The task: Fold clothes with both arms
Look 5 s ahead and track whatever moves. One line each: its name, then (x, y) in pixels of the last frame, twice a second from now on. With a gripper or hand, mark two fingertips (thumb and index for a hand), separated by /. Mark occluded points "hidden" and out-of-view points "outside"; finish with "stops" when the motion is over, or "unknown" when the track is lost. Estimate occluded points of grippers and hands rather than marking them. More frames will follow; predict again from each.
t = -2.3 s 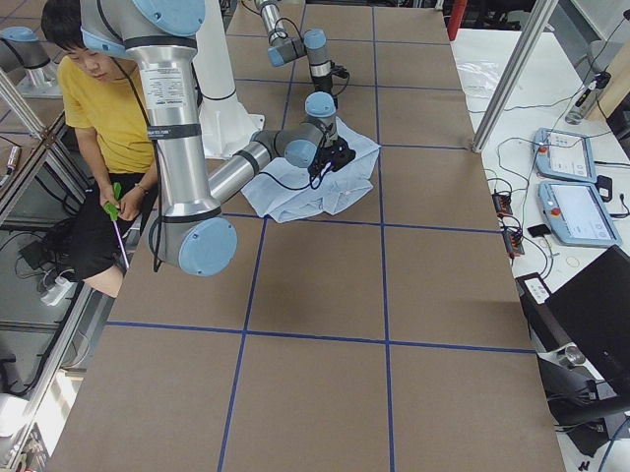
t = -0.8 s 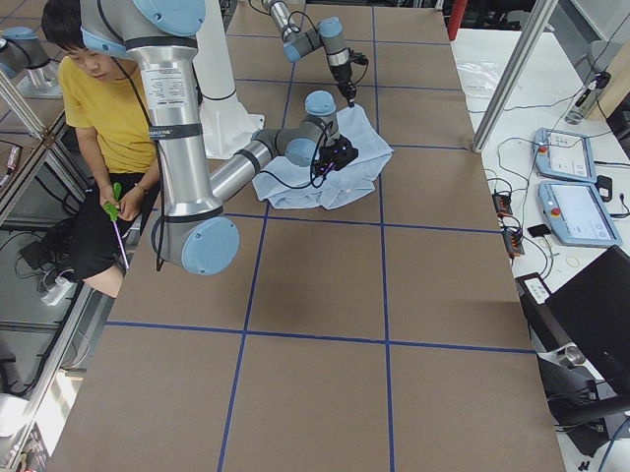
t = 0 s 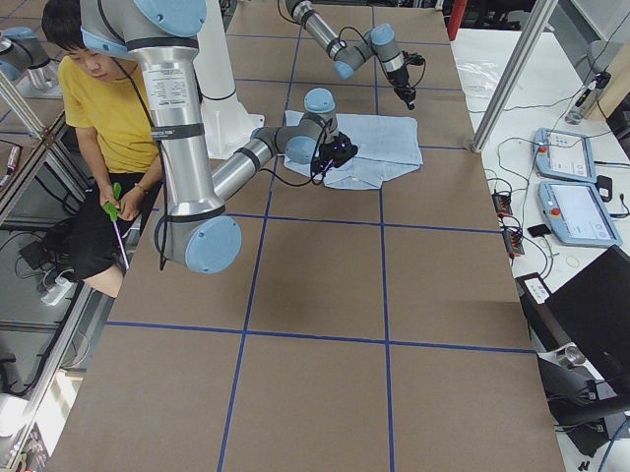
robot's left gripper: (410, 110)/(411, 110) (387, 91)/(394, 92) (370, 76)/(377, 77) stops
robot's right gripper: (344, 160)/(325, 175) (341, 150)/(325, 167) (317, 142)/(309, 160) (303, 140)/(304, 155) (302, 148)/(305, 162) (302, 151)/(306, 164) (309, 167)/(314, 179) (306, 178)/(310, 192) (302, 159)/(298, 174) (299, 140)/(284, 155) (301, 142)/(282, 154)

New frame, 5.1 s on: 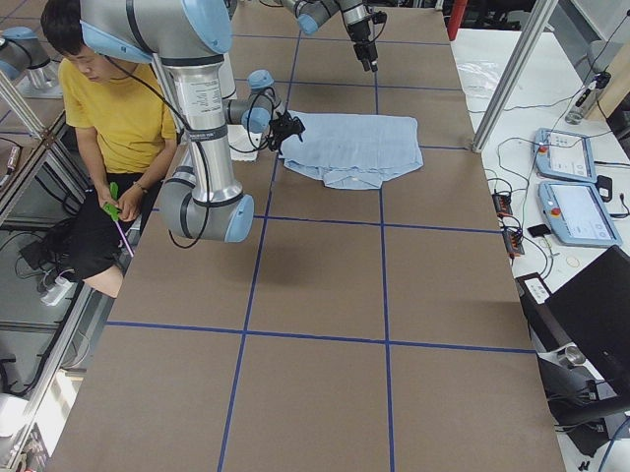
hand on the right: (118, 206)/(120, 217) (119, 125)/(124, 122) (120, 73)/(126, 61) stops
robot's left gripper: (368, 72)/(375, 73) (368, 72)/(374, 73) (368, 72)/(374, 73) (368, 72)/(374, 73) (367, 71)/(374, 72) (363, 75)/(370, 75) (331, 96)/(338, 98) (306, 104)/(312, 107) (293, 110)/(299, 114) (287, 115)/(293, 118) (289, 117)/(289, 117)
robot's right gripper: (301, 142)/(282, 154) (301, 147)/(283, 158) (301, 151)/(284, 162) (299, 156)/(284, 165) (293, 161)/(291, 162) stops

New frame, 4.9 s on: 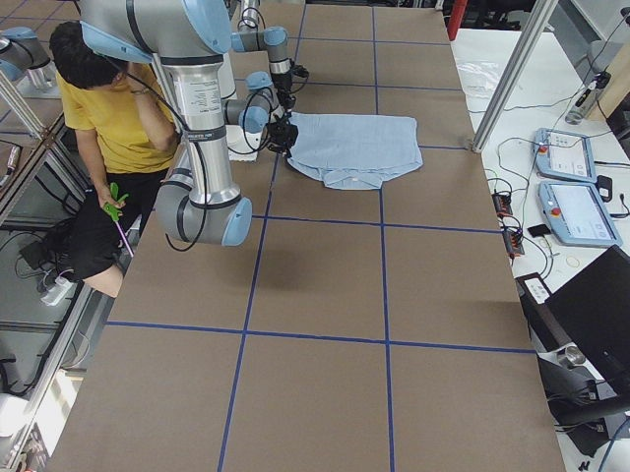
hand on the right: (124, 75)/(130, 62) (123, 75)/(129, 62) (122, 75)/(128, 62) (122, 74)/(127, 62) (121, 86)/(125, 76) (114, 160)/(114, 163) (113, 197)/(111, 206) (116, 202)/(115, 211) stops
robot's left gripper: (288, 117)/(290, 118) (288, 110)/(288, 110) (289, 86)/(289, 86) (318, 76)/(318, 76) (349, 84)/(349, 84) (370, 97)/(370, 97) (388, 110)/(389, 110) (398, 110)/(401, 110) (398, 105)/(405, 106) (394, 89)/(398, 92) (393, 48)/(392, 52)
robot's right gripper: (290, 157)/(290, 157) (288, 152)/(288, 153) (288, 134)/(288, 134) (310, 128)/(310, 128) (340, 135)/(339, 135) (361, 145)/(361, 145) (383, 157)/(383, 157) (404, 161)/(396, 169) (415, 157)/(399, 172) (422, 179)/(408, 197) (426, 227)/(422, 252)

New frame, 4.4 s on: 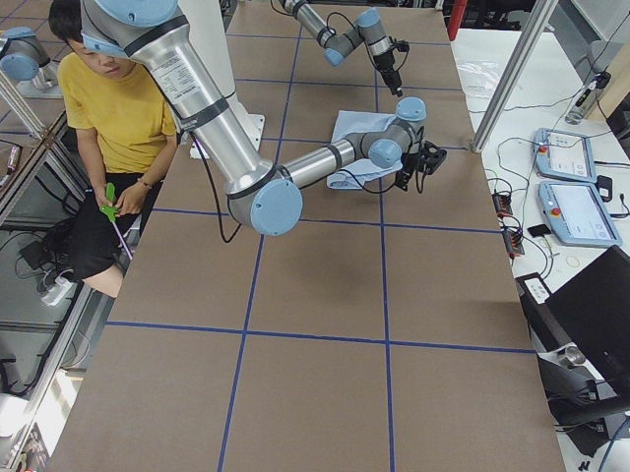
robot's left gripper: (395, 96)/(400, 98) (393, 59)/(393, 62) (390, 15)/(384, 23) outside outside outside outside outside outside stops
robot's right gripper: (419, 172)/(405, 189) (426, 215)/(420, 238) (419, 257)/(421, 286) (407, 278)/(410, 310) (396, 277)/(399, 309) (377, 257)/(380, 287) (373, 253)/(376, 283) (373, 251)/(375, 280) (371, 255)/(373, 285) (369, 269)/(371, 300) (368, 276)/(370, 308)

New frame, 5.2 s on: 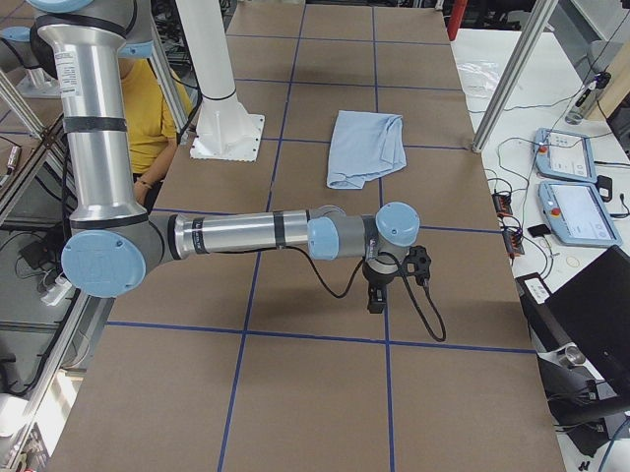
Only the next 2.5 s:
hand on the right: (126, 202)/(124, 210) (126, 202)/(124, 210) (126, 202)/(124, 210) (126, 202)/(124, 210) (122, 158)/(120, 160) (119, 114)/(116, 108)

